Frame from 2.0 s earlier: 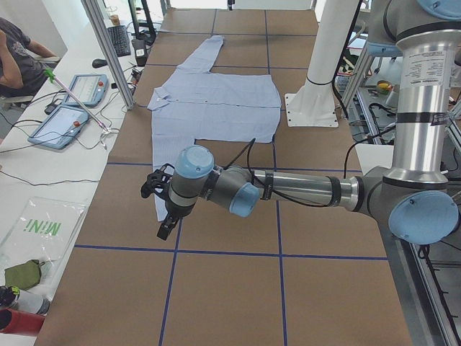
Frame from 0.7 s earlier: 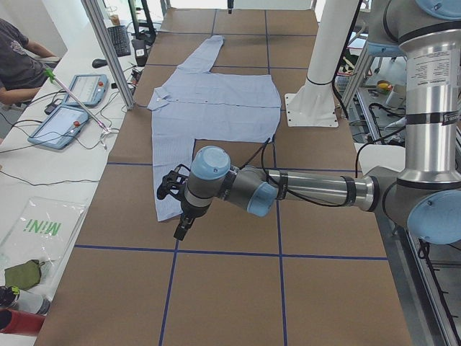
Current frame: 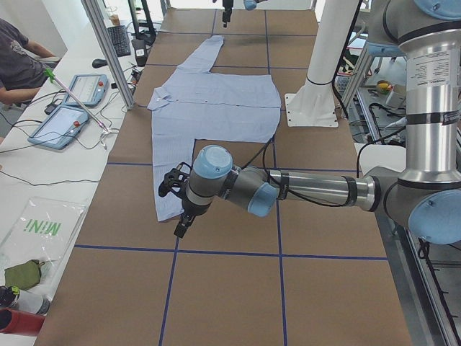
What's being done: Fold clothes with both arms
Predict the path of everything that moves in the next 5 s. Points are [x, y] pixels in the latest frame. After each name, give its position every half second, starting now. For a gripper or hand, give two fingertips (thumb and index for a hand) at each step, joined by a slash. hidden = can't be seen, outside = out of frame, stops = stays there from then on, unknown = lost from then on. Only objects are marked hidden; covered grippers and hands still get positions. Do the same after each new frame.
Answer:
black computer mouse: [99, 63] [99, 63] [99, 63] [99, 63] [99, 63] [98, 63] [92, 62] [87, 62] stops
hand on the left: [40, 88]/[45, 89] [40, 88]/[45, 89] [42, 83]/[47, 83] [52, 65]/[58, 67] [78, 61]/[85, 63] [94, 58]/[102, 60] [89, 57]/[97, 60] [84, 57]/[92, 60] stops
hand on the right: [55, 58]/[60, 59] [57, 58]/[61, 59] [60, 57]/[64, 57] [65, 55]/[69, 54] [59, 59]/[64, 59] [55, 61]/[60, 62] stops
robot's right gripper: [225, 28]/[229, 23] [221, 35]/[224, 31] [221, 38]/[224, 34] [221, 40]/[224, 36] [222, 39]/[222, 38] [213, 36]/[213, 36] [202, 65]/[202, 65] [195, 92]/[195, 92] [194, 101]/[194, 100] [196, 106]/[196, 106] [195, 110]/[201, 107]

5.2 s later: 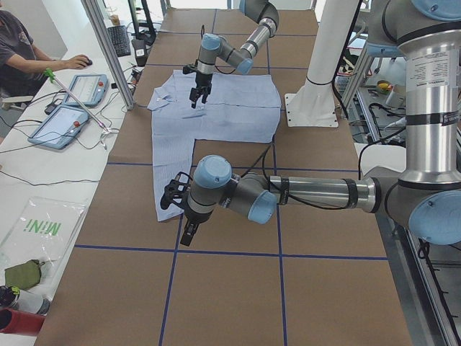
black keyboard: [119, 40] [119, 40] [119, 40] [119, 40] [119, 40] [118, 40] [110, 41] [101, 42] [94, 43] stops
hand on the left: [82, 58]/[90, 61] [82, 58]/[90, 61] [82, 58]/[91, 61] [82, 58]/[91, 61] [82, 58]/[91, 61] [81, 57]/[88, 60] [85, 53]/[93, 56] [90, 49]/[98, 53] [78, 50]/[86, 53] [80, 53]/[88, 56] [82, 56]/[89, 59]
hand on the right: [55, 61]/[60, 62] [55, 61]/[60, 62] [55, 61]/[60, 62] [55, 58]/[60, 58] [55, 48]/[60, 49] [95, 46]/[101, 44] [92, 39]/[98, 36] [89, 32]/[94, 27] [84, 34]/[91, 29] [83, 38]/[91, 33] [83, 43]/[90, 38]
robot's left gripper: [185, 241]/[195, 217] [185, 232]/[191, 210] [175, 220]/[179, 201] [174, 212]/[176, 201] [177, 213]/[179, 202] [181, 213]/[183, 199] [181, 216]/[183, 201] [179, 215]/[180, 203] [178, 211]/[178, 209] [173, 195]/[173, 194] [173, 141]/[173, 141]
robot's right gripper: [194, 108]/[203, 103] [198, 87]/[207, 83] [204, 67]/[211, 64] [208, 62]/[215, 59] [208, 63]/[214, 60] [208, 64]/[215, 61] [209, 66]/[216, 62] [209, 66]/[216, 63] [209, 67]/[216, 63] [210, 66]/[216, 63] [210, 59]/[216, 55]

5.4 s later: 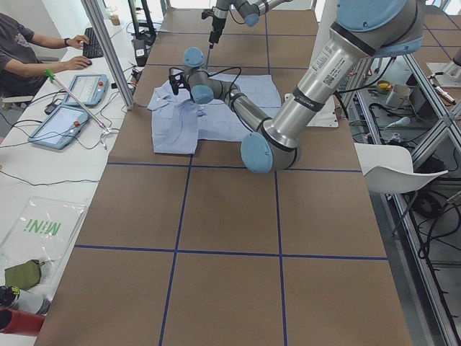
robot's left gripper: [193, 99]/[193, 99] [201, 78]/[201, 77] [206, 74]/[206, 74] [207, 73]/[207, 73] [210, 72]/[209, 70] [216, 77]/[213, 70] [225, 96]/[223, 87] [227, 106]/[226, 96] stops
robot's right gripper: [211, 49]/[216, 44] [213, 44]/[218, 39] [213, 44]/[218, 39] [214, 44]/[219, 39] [215, 44]/[220, 39] [221, 51]/[226, 47] [243, 68]/[249, 65] [262, 76]/[268, 72] [266, 78]/[272, 74] stops

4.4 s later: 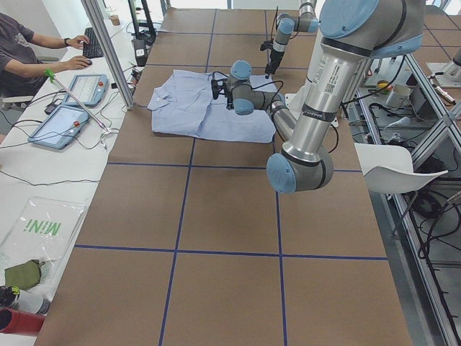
robot's left gripper: [228, 108]/[226, 97] [228, 108]/[226, 98] [228, 109]/[226, 98] [236, 117]/[234, 107] [258, 131]/[255, 121] [265, 136]/[261, 128] [265, 140]/[262, 132] [268, 143]/[264, 135] [270, 144]/[266, 136] [270, 144]/[267, 138] [268, 140]/[268, 139]

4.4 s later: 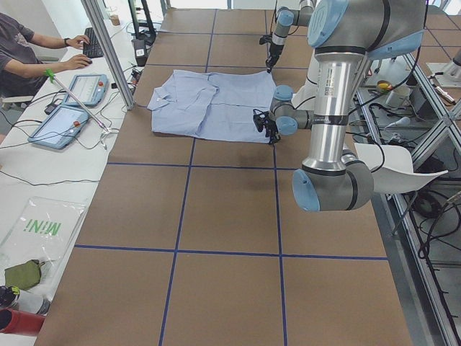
light blue shirt: [215, 106] [216, 105] [216, 103] [217, 101] [213, 99] [206, 99] [200, 101] [195, 101] [192, 101] stops
hand on the right: [82, 46]/[89, 42] [82, 46]/[89, 42] [82, 46]/[89, 42] [82, 46]/[89, 42] [82, 48]/[89, 44] [82, 53]/[89, 50] stops
robot's left gripper: [270, 144]/[267, 137] [268, 141]/[268, 140] [270, 135]/[270, 135] [275, 120]/[275, 120] [261, 104]/[261, 104] [243, 96]/[243, 96] [229, 99]/[229, 99] [215, 100]/[215, 100] [210, 101]/[210, 101] [199, 107]/[199, 107] [186, 113]/[186, 112]
robot's right gripper: [269, 73]/[269, 73] [269, 72]/[269, 72] [269, 71]/[269, 71] [271, 63]/[271, 63] [258, 49]/[259, 49] [248, 40]/[248, 40] [238, 35]/[238, 35] [228, 36]/[228, 36] [222, 36]/[222, 36] [211, 44]/[211, 44] [200, 53]/[200, 53]

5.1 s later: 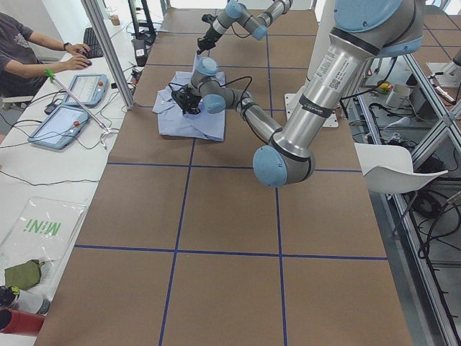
light blue shirt: [191, 104] [190, 105] [190, 105] [189, 106] [189, 106] [189, 106] [189, 106] [189, 106] [189, 106] [210, 102] [235, 97]
hand on the right: [82, 55]/[89, 52] [82, 55]/[89, 52] [82, 55]/[89, 52] [82, 55]/[89, 52] [82, 55]/[89, 52] [82, 55]/[89, 52] [82, 55]/[89, 52] [82, 55]/[89, 52] [82, 55]/[89, 52] [84, 49]/[91, 45] [87, 43]/[93, 38]
robot's left gripper: [184, 113]/[184, 113] [173, 120]/[173, 120] [165, 127]/[165, 126] [158, 136]/[154, 128] [162, 132]/[157, 119] [168, 129]/[162, 116] [168, 129]/[162, 116] [168, 129]/[162, 116] [168, 129]/[162, 116] [169, 127]/[163, 114] [179, 121]/[174, 106]
robot's right gripper: [198, 54]/[198, 54] [190, 59]/[190, 59] [185, 65]/[185, 65] [173, 67]/[178, 66] [177, 62]/[188, 61] [204, 66]/[214, 66] [213, 73]/[222, 72] [215, 73]/[223, 73] [219, 75]/[222, 74] [232, 72]/[232, 72] [270, 75]/[270, 75]

